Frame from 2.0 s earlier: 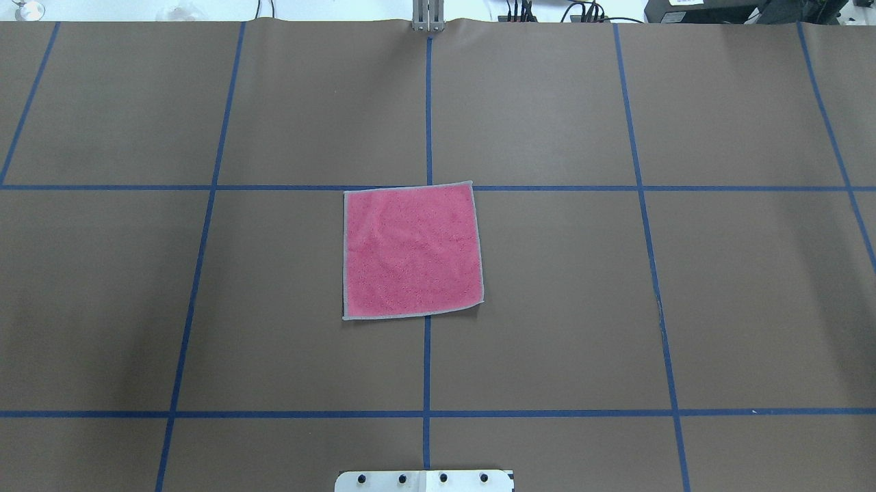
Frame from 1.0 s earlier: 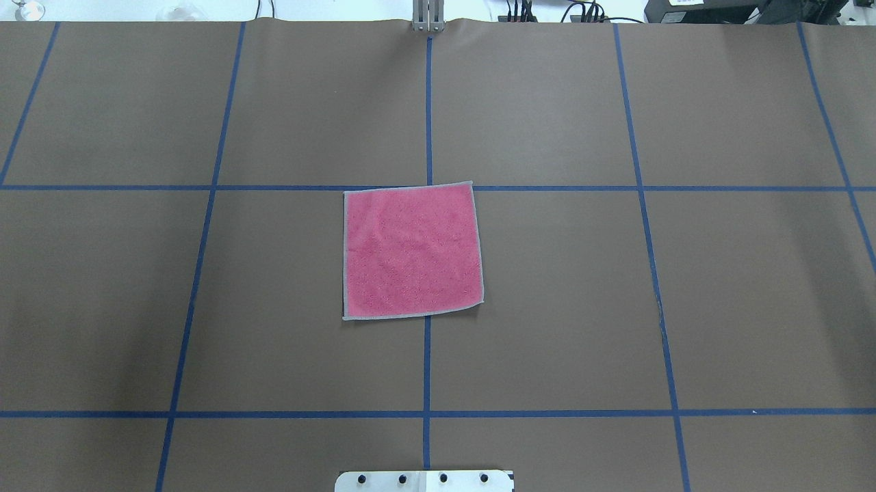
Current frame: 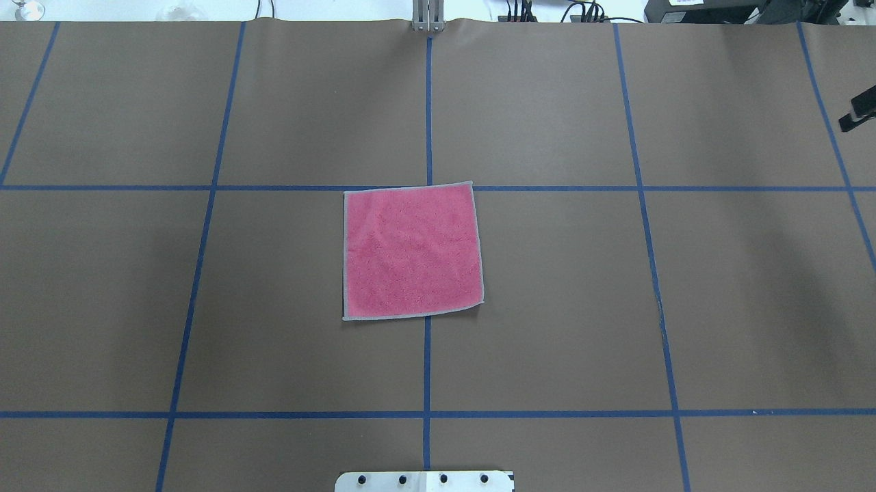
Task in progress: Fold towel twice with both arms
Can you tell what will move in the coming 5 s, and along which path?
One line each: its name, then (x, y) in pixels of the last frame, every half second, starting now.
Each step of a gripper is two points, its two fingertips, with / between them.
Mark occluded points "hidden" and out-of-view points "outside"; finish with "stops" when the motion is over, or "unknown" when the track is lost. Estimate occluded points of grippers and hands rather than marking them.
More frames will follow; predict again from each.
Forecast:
robot's left gripper: outside (110, 129)/(158, 130) (202, 173)/(246, 157) (303, 248)/(345, 221) (341, 301)/(383, 274) (342, 317)/(385, 292) (340, 316)/(381, 292) (349, 310)/(375, 294) (353, 309)/(374, 296) (365, 304)/(365, 304) (365, 304)/(366, 304)
robot's right gripper: (844, 129)/outside (705, 138)/(755, 138) (607, 177)/(654, 180) (542, 202)/(587, 214) (500, 227)/(546, 243) (477, 256)/(523, 269) (471, 266)/(517, 278) (470, 267)/(516, 279) (472, 267)/(518, 279) (471, 277)/(517, 288) (460, 299)/(506, 310)

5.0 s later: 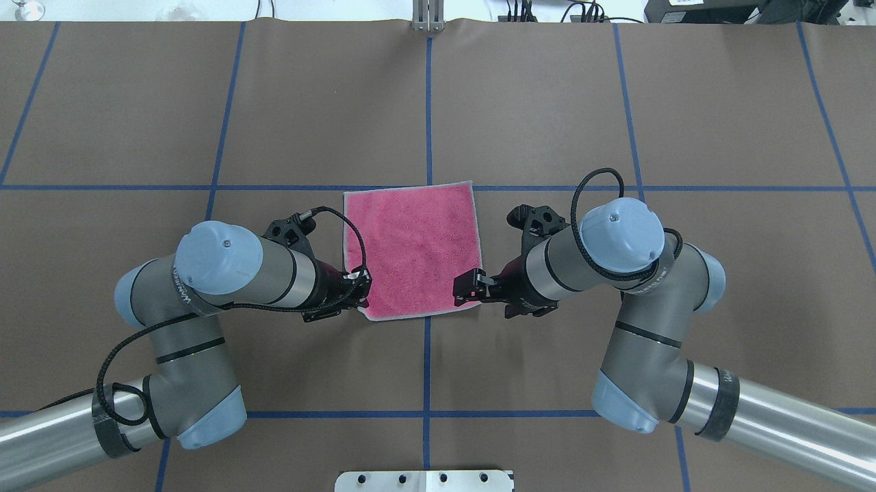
pink and grey towel: (412, 251) (412, 251) (412, 251) (412, 251) (412, 251) (412, 251) (411, 251) (412, 235) (408, 224) (406, 218) (406, 212)
robot's left gripper: (365, 304)/(366, 304) (364, 304)/(365, 304) (363, 304)/(363, 304) (364, 304)/(364, 304) (365, 304)/(366, 303) (367, 303)/(367, 303) (367, 303)/(367, 303) (357, 276)/(358, 276) (354, 236)/(355, 236) (355, 213)/(355, 212) (340, 197)/(341, 196)
robot's right gripper: (459, 300)/(505, 311) (457, 306)/(498, 316) (459, 302)/(497, 312) (453, 290)/(490, 300) (455, 289)/(485, 297) (467, 293)/(467, 293) (467, 290)/(467, 290) (477, 269)/(477, 269) (471, 238)/(471, 238) (464, 207)/(464, 207) (465, 178)/(465, 178)

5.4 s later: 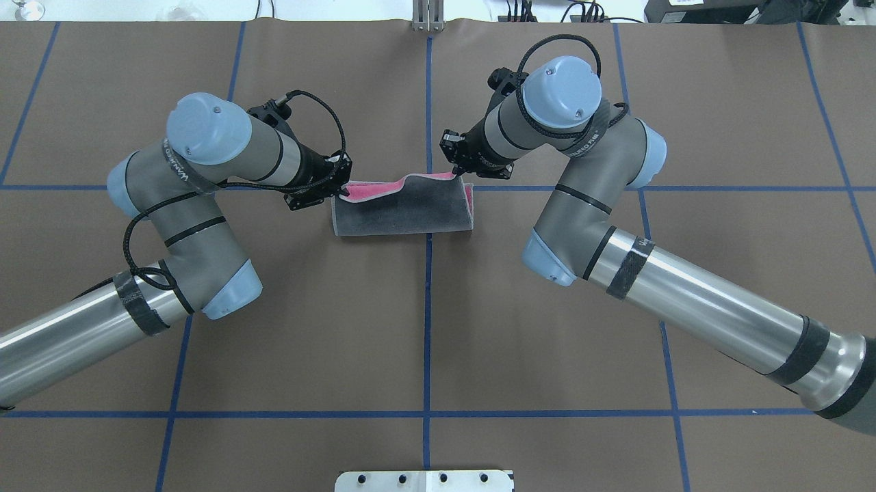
robot's left gripper: (345, 194)/(345, 194) (354, 192)/(355, 192) (361, 204)/(362, 203) (355, 213)/(356, 213) (353, 213)/(354, 213) (347, 211)/(348, 211) (351, 202)/(352, 202) (348, 197)/(349, 196) (339, 198)/(358, 183) (326, 198)/(363, 168) (323, 185)/(360, 153)
robot's right gripper: (458, 170)/(458, 170) (453, 175)/(453, 175) (464, 193)/(464, 193) (467, 200)/(467, 200) (468, 198)/(468, 198) (470, 197)/(470, 197) (472, 196)/(472, 196) (472, 195)/(472, 195) (470, 194)/(473, 195) (455, 180)/(494, 202) (452, 174)/(492, 203)

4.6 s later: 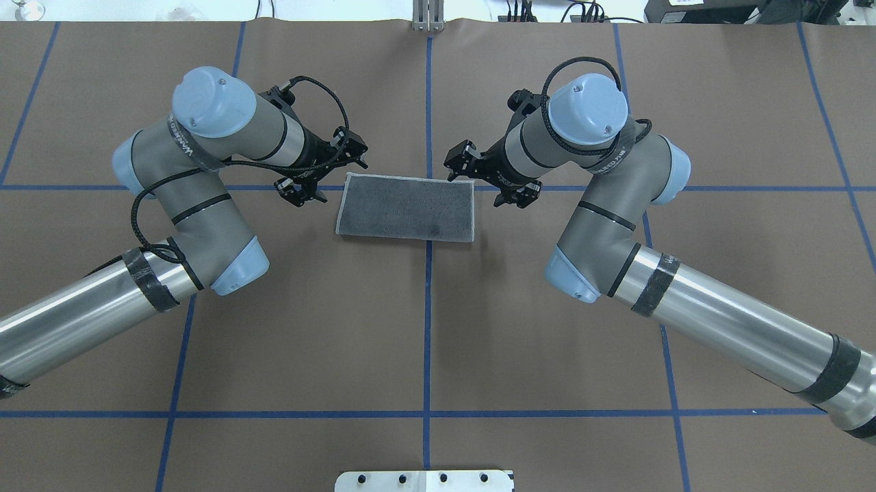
pink and grey towel: (407, 208) (407, 208) (407, 208) (407, 208) (408, 210) (412, 218) (416, 227) (404, 263) (387, 287) (379, 292) (374, 296)
robot's left gripper: (326, 197)/(363, 167) (320, 181)/(357, 149) (301, 162)/(339, 127) (298, 160)/(335, 125) (297, 160)/(334, 126) (292, 155)/(329, 120) (285, 147)/(322, 113) (275, 147)/(313, 113) (272, 147)/(310, 115) (273, 148)/(311, 116) (283, 149)/(322, 116)
robot's right gripper: (453, 178)/(495, 201) (452, 175)/(491, 205) (452, 203)/(489, 234) (451, 214)/(486, 242) (456, 223)/(475, 238) (468, 234)/(468, 234) (471, 254)/(471, 254) (419, 303)/(419, 303) (368, 320)/(369, 321) (348, 312)/(358, 317) (370, 235)/(416, 263)

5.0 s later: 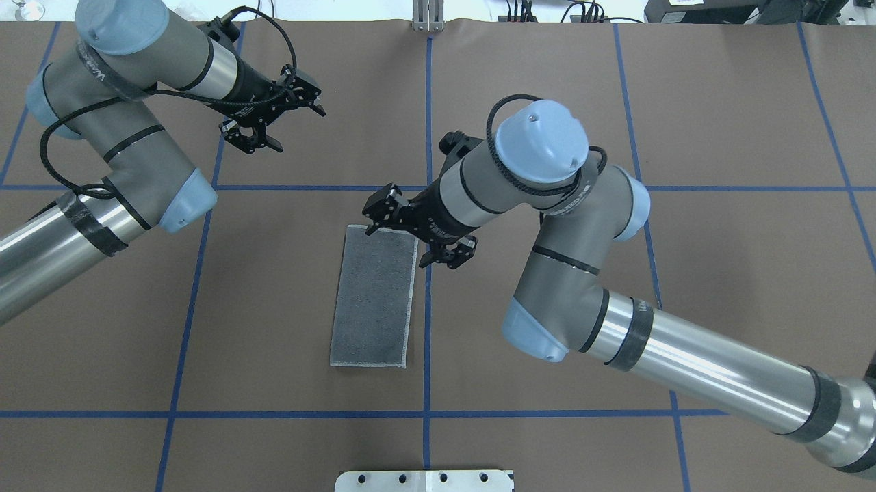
pink and grey towel: (374, 297) (374, 297) (374, 297) (374, 297) (374, 297) (374, 297) (374, 297) (374, 297) (375, 298) (377, 304) (374, 278)
robot's left gripper: (284, 150)/(323, 117) (308, 207)/(348, 172) (324, 299)/(366, 270) (329, 331)/(371, 304) (327, 344)/(370, 318) (329, 356)/(372, 331) (329, 361)/(372, 337) (336, 359)/(366, 343) (346, 354)/(356, 349) (361, 353)/(362, 353) (358, 299)/(359, 299)
robot's right gripper: (373, 231)/(419, 259) (466, 159)/(512, 189) (488, 149)/(534, 177) stops

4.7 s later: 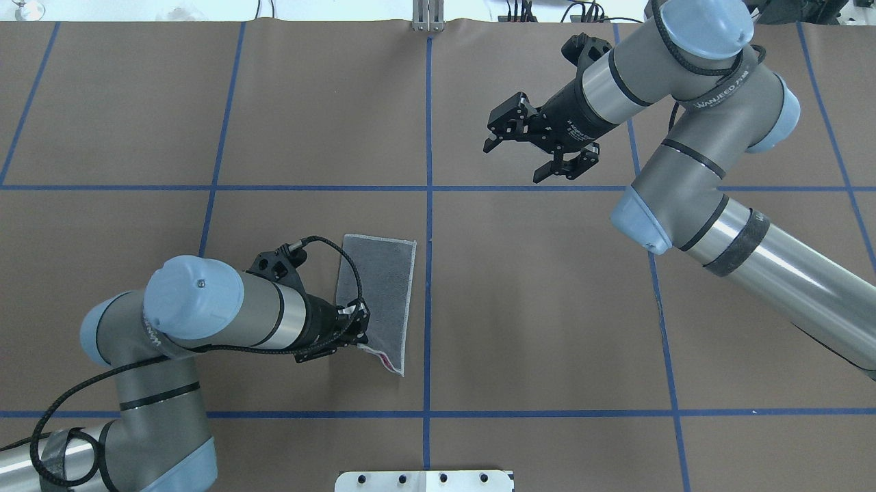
pink and grey towel: (375, 299) (374, 259) (378, 241) (386, 232) (394, 226) stops
robot's left gripper: (363, 340)/(365, 339) (357, 264)/(358, 264) (365, 236)/(366, 235) (374, 221)/(375, 221) (394, 209)/(395, 208) (398, 206)/(399, 205) (396, 202)/(397, 201) (394, 198)/(395, 197) (387, 208)/(408, 183) (384, 211)/(415, 174) (390, 203)/(421, 166)

